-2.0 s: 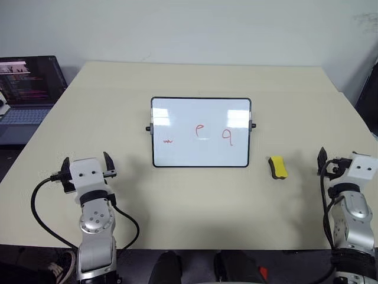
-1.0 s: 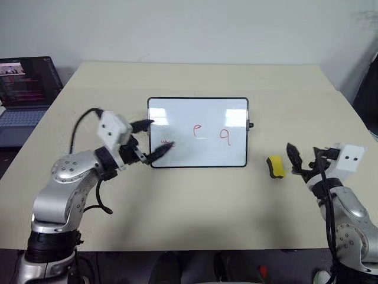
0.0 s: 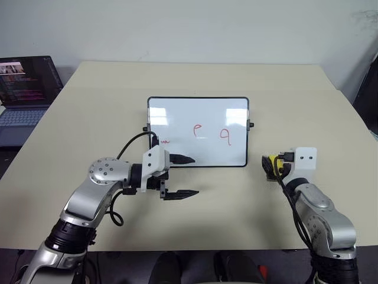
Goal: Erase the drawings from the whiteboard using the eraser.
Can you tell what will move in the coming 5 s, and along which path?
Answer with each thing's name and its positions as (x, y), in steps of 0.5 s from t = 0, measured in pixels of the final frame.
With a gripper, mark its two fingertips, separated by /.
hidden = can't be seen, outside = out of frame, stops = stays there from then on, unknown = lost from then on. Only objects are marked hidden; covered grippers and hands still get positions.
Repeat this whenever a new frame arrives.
yellow and black eraser: (278, 167) (277, 167) (277, 166) (281, 164) (249, 169) (215, 158) (185, 143) (173, 144) (174, 147) (169, 135) (168, 138)
left gripper: (196, 161)/(199, 192) (195, 162)/(199, 191) (194, 159)/(200, 188) (194, 160)/(200, 189) (163, 159)/(177, 183) (128, 155)/(147, 174) (134, 153)/(152, 173) (138, 153)/(155, 173) stops
right gripper: (263, 156)/(289, 155) (263, 158)/(288, 157) (266, 158)/(283, 157) (270, 157)/(286, 156) (235, 168)/(247, 159) (202, 159)/(209, 148) (177, 146)/(183, 135) (167, 147)/(171, 136) (167, 151)/(171, 139) (162, 136)/(167, 123) (161, 139)/(165, 127)

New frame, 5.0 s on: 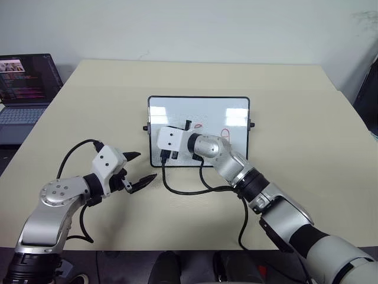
yellow and black eraser: (168, 138) (165, 134) (168, 146) (173, 142) (178, 143) (190, 148) (201, 152) (213, 158) (215, 153) (210, 137) (207, 124)
left gripper: (141, 154)/(157, 174) (141, 154)/(157, 175) (142, 154)/(158, 175) (147, 154)/(162, 175) (150, 153)/(164, 175) (154, 151)/(168, 173) (159, 150)/(172, 172) (161, 145)/(174, 167) (159, 142)/(173, 164) (156, 139)/(172, 161) (157, 137)/(172, 159)
right gripper: (161, 139)/(165, 127) (158, 136)/(161, 124) (161, 148)/(165, 135) (166, 144)/(170, 132) (171, 147)/(176, 135) (178, 149)/(185, 138) (189, 153)/(197, 142) (200, 159)/(209, 148) (203, 154)/(211, 143) (199, 138)/(207, 127) (198, 124)/(206, 114)

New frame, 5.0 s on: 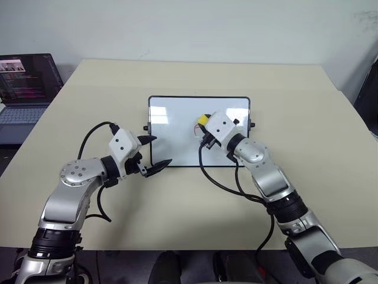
yellow and black eraser: (207, 124) (203, 132) (199, 137) (204, 135) (207, 122) (206, 134) (214, 139) (222, 143) (230, 148) (230, 139) (229, 138)
left gripper: (157, 137)/(172, 159) (158, 137)/(173, 159) (161, 137)/(175, 160) (161, 138)/(175, 160) (161, 138)/(175, 160) (162, 137)/(177, 160) (166, 138)/(179, 161) (169, 138)/(182, 161) (173, 137)/(185, 161) stops
right gripper: (198, 124)/(206, 114) (193, 133)/(200, 123) (190, 137)/(196, 127) (195, 137)/(201, 126) (198, 122)/(205, 112) (198, 135)/(204, 125) (205, 140)/(212, 129) (211, 144)/(220, 134) (219, 147)/(228, 138) (220, 138)/(229, 129) (219, 138)/(228, 129)

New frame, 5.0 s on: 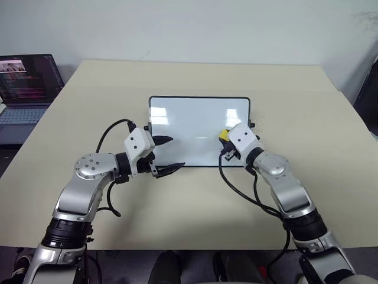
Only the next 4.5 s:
yellow and black eraser: (229, 138) (232, 135) (232, 139) (229, 134) (235, 150) (242, 151) (258, 159) (273, 167) stops
left gripper: (173, 139)/(185, 163) (175, 137)/(187, 162) (178, 138)/(189, 163) (178, 139)/(189, 163) (179, 139)/(189, 164) (183, 139)/(193, 165) (203, 145)/(208, 174) (222, 151)/(222, 183) (220, 150)/(221, 181) (143, 140)/(169, 150)
right gripper: (219, 138)/(228, 129) (222, 135)/(231, 127) (221, 138)/(231, 130) (219, 133)/(227, 124) (226, 149)/(235, 141) (232, 150)/(242, 142) (248, 156)/(261, 150) (265, 162)/(279, 157) (260, 152)/(288, 151) (275, 153)/(304, 149)

